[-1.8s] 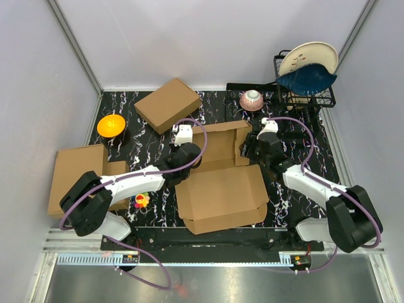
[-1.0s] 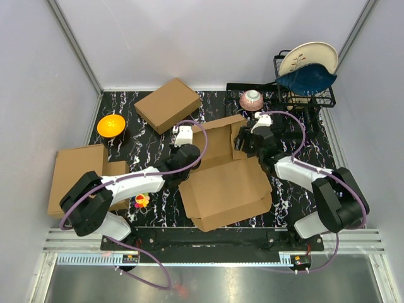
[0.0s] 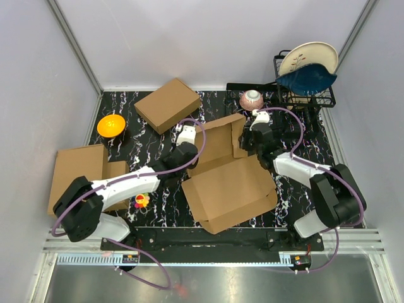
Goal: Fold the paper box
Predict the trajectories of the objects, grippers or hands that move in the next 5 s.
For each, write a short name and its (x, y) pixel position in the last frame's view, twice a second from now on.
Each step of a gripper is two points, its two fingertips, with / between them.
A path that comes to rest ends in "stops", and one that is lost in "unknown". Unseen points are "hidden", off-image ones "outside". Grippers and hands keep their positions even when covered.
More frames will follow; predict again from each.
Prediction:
brown cardboard box with open lid: (227, 174) (228, 183) (225, 190) (222, 193) (221, 194) (221, 194) (221, 194) (222, 195) (224, 197) (223, 198) (222, 200)
right gripper: (241, 147)/(246, 150) (246, 153)/(252, 155) (251, 163)/(257, 164) (248, 164)/(256, 166) (250, 164)/(256, 165) (251, 164)/(256, 166) (250, 165)/(255, 167) (250, 166)/(255, 167) (248, 168)/(254, 168) (245, 168)/(253, 168) (243, 170)/(255, 169)

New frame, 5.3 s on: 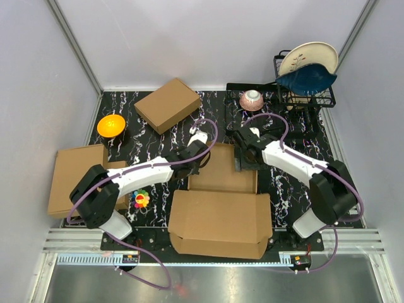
brown cardboard box with open lid: (221, 202) (214, 211) (210, 215) (210, 215) (203, 213) (192, 194) (194, 166) (191, 158) (187, 163) stops
left gripper: (194, 172)/(198, 172) (196, 173)/(200, 175) (198, 173)/(202, 175) (198, 173)/(202, 175) (196, 173)/(200, 175) (182, 148)/(190, 145) (168, 158)/(175, 145) (168, 172)/(176, 153) (173, 178)/(181, 158) (175, 184)/(183, 164) (175, 190)/(184, 172)
right gripper: (238, 170)/(258, 169) (236, 153)/(251, 154) (230, 166)/(244, 161) (233, 173)/(242, 169) (238, 171)/(244, 168) (240, 168)/(245, 165) (243, 169)/(248, 170) (238, 173)/(246, 176) (236, 167)/(248, 170) (231, 150)/(244, 150) (224, 142)/(238, 138)

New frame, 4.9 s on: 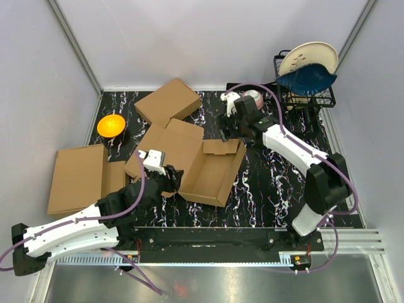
brown cardboard box with open lid: (184, 163) (187, 160) (193, 153) (202, 146) (207, 144) (212, 143) (212, 138) stops
left gripper: (175, 190)/(184, 171) (176, 193)/(184, 175) (179, 197)/(186, 181) (183, 199)/(188, 188) (184, 192)/(189, 186) (184, 186)/(190, 185) (187, 186)/(192, 185) stops
right gripper: (224, 140)/(238, 136) (227, 157)/(237, 154) (232, 170)/(238, 169) (236, 176)/(242, 174) (236, 177)/(242, 177) (236, 179)/(243, 179) (234, 172)/(242, 172) (232, 168)/(242, 167) (232, 166)/(243, 166) (233, 167)/(244, 166) (235, 172)/(248, 170)

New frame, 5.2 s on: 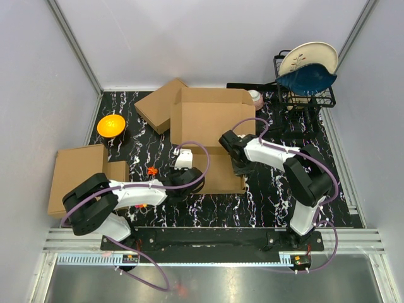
left gripper: (188, 188)/(194, 187) (187, 189)/(193, 188) (187, 189)/(193, 188) (187, 189)/(193, 188) (189, 188)/(195, 188) (190, 188)/(197, 187) (190, 186)/(197, 185) (173, 176)/(183, 175) (151, 174)/(161, 165) (153, 173)/(161, 161) (152, 171)/(160, 160)
right gripper: (237, 174)/(249, 172) (233, 174)/(246, 172) (229, 169)/(244, 168) (234, 166)/(244, 166) (236, 165)/(245, 165) (238, 165)/(247, 165) (239, 165)/(249, 165) (239, 167)/(250, 167) (242, 163)/(253, 162) (241, 169)/(252, 168) (241, 169)/(252, 168)

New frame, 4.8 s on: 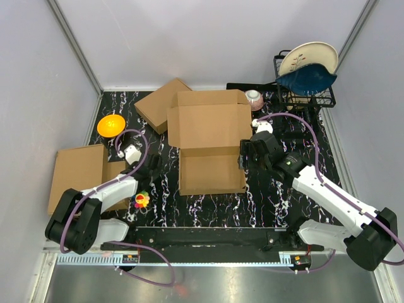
small orange toy: hidden (153, 165) (152, 164) (151, 170) hidden hidden hidden (150, 171) (149, 170) (148, 170) (151, 174)
left gripper: (152, 172)/(160, 160) (151, 170)/(158, 160) (150, 168)/(157, 159) (146, 173)/(153, 165) (150, 176)/(157, 167) (148, 176)/(157, 167) (145, 175)/(154, 166) (143, 174)/(153, 165) (142, 171)/(153, 163) (141, 172)/(151, 163) (140, 178)/(149, 169)

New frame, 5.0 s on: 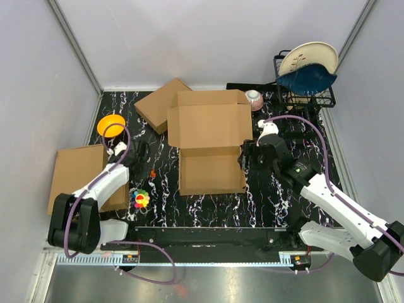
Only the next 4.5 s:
left gripper: (141, 179)/(149, 169) (131, 175)/(139, 164) (140, 178)/(149, 167) (145, 178)/(154, 168) (143, 177)/(151, 167) (136, 176)/(143, 165) (136, 171)/(147, 160) (146, 182)/(156, 171) (143, 178)/(154, 166) (143, 177)/(155, 167)

